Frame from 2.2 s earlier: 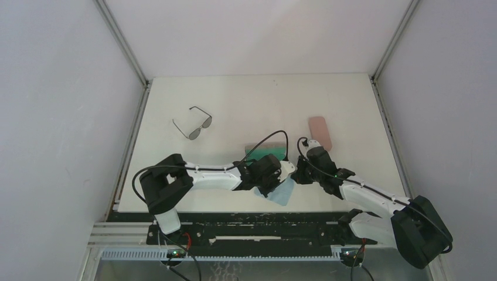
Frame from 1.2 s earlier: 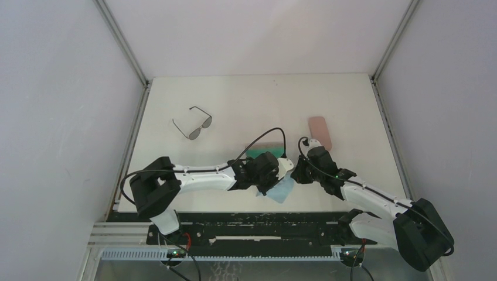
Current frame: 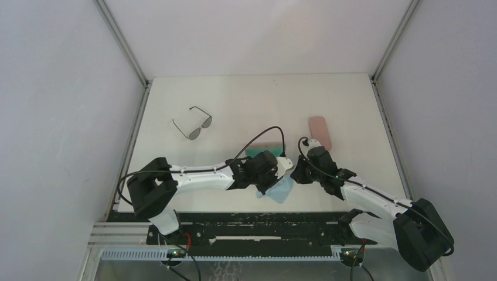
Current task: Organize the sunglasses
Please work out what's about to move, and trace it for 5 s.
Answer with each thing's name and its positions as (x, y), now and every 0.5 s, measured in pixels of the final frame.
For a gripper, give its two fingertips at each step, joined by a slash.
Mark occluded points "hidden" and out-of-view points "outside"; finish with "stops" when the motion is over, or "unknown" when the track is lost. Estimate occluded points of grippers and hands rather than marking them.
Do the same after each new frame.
left gripper: (262, 194)/(266, 193) (264, 194)/(274, 190) (265, 198)/(276, 191) (265, 198)/(273, 192) (265, 197)/(271, 193) (266, 198)/(272, 194) (266, 198)/(272, 195) stops

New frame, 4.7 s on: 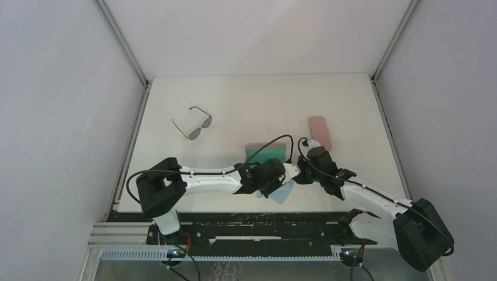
left gripper: (266, 197)/(269, 196) (266, 197)/(269, 196) (263, 190)/(266, 189) (259, 185)/(262, 184) (256, 183)/(259, 182) (254, 181)/(258, 180) (254, 180)/(258, 178) (255, 184)/(259, 181) (268, 188)/(282, 173) (276, 188)/(290, 172) (278, 188)/(290, 175)
right gripper: (291, 175)/(294, 179) (291, 175)/(294, 179) (291, 175)/(294, 179) (288, 172)/(291, 176) (286, 173)/(289, 177) (286, 170)/(289, 175) (286, 167)/(289, 172) (284, 169)/(288, 174) (285, 165)/(288, 169) (288, 165)/(291, 168) (291, 165)/(294, 168)

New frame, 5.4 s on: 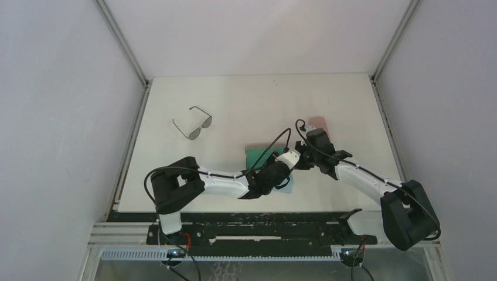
left gripper: (279, 188)/(290, 178) (278, 188)/(288, 179) (273, 192)/(282, 183) (270, 194)/(280, 185) (268, 195)/(278, 187) (264, 194)/(274, 186) (261, 195)/(272, 188) (258, 198)/(269, 190) (255, 202)/(267, 190) (254, 201)/(266, 185) (256, 195)/(264, 176)
right gripper: (294, 165)/(296, 168) (293, 165)/(295, 168) (291, 165)/(293, 168) (289, 165)/(291, 168) (287, 165)/(290, 168) (287, 165)/(290, 169) (288, 167)/(290, 171) (286, 173)/(289, 177) (285, 169)/(288, 182) (290, 160)/(289, 182) (291, 160)/(288, 182)

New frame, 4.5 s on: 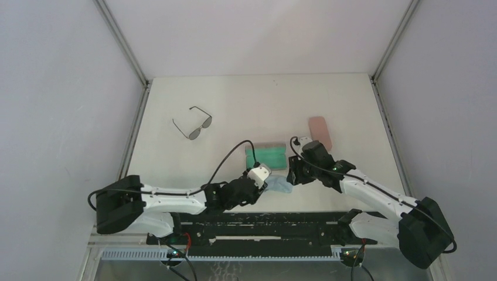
light blue cleaning cloth: (277, 184) (276, 184) (276, 184) (276, 184) (276, 184) (276, 184) (265, 183) stops
left gripper: (254, 202)/(266, 186) (256, 195)/(264, 176) (259, 189)/(263, 167) (262, 189)/(266, 166) (262, 187)/(266, 170) (260, 187)/(263, 181) (249, 189)/(252, 183) stops
right gripper: (290, 160)/(289, 182) (291, 160)/(289, 182) (293, 159)/(288, 181) (293, 159)/(288, 181) (293, 159)/(288, 181) (293, 159)/(288, 181) (292, 155)/(286, 177) (286, 157)/(279, 178) (284, 158)/(277, 179) (281, 164)/(276, 178) (278, 172)/(277, 176)

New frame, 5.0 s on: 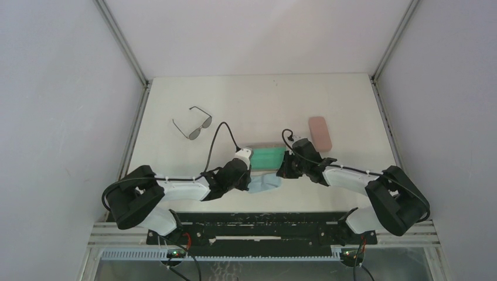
light blue cleaning cloth: (264, 183) (264, 183) (264, 183) (264, 183) (264, 183) (264, 183) (263, 179) (264, 173) (266, 165) (266, 162) (267, 161)
left gripper: (248, 190)/(250, 184) (248, 190)/(250, 184) (248, 190)/(250, 184) (248, 190)/(250, 184) (248, 190)/(250, 184) (248, 190)/(250, 184) (246, 186)/(248, 180) (247, 179)/(249, 173) (250, 172)/(252, 165) (251, 169)/(253, 163) (253, 168)/(254, 162)
right gripper: (277, 172)/(277, 176) (280, 168)/(279, 172) (279, 159)/(275, 174) (276, 154)/(273, 176) (276, 156)/(275, 178) (276, 168)/(277, 178) (275, 169)/(278, 174) (277, 164)/(279, 169) (279, 158)/(281, 163) stops

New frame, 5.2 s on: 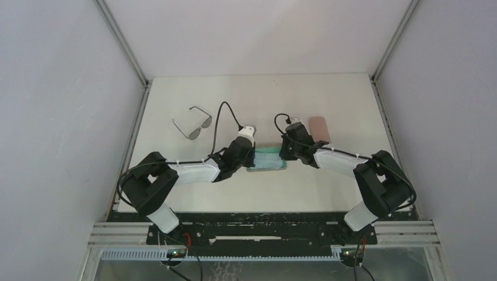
aviator sunglasses: (196, 124) (196, 124) (196, 124) (196, 124) (196, 124) (196, 124) (196, 124) (197, 124) (198, 123) (199, 127) (201, 140)
left gripper: (253, 167)/(255, 161) (253, 167)/(255, 161) (249, 167)/(251, 147) (223, 153)/(220, 134) (199, 141)/(200, 125) (178, 133)/(191, 121) (173, 137)/(190, 127) (178, 136)/(190, 128) (182, 134)/(189, 129) (186, 139)/(189, 135) (186, 157)/(189, 152)
right gripper: (280, 154)/(283, 159) (279, 153)/(282, 158) (280, 146)/(283, 155) (288, 151)/(292, 162) (290, 156)/(295, 168) (288, 160)/(294, 172) (288, 160)/(294, 172) (289, 160)/(295, 172) (289, 159)/(296, 172) (285, 161)/(291, 175) (269, 168)/(273, 184)

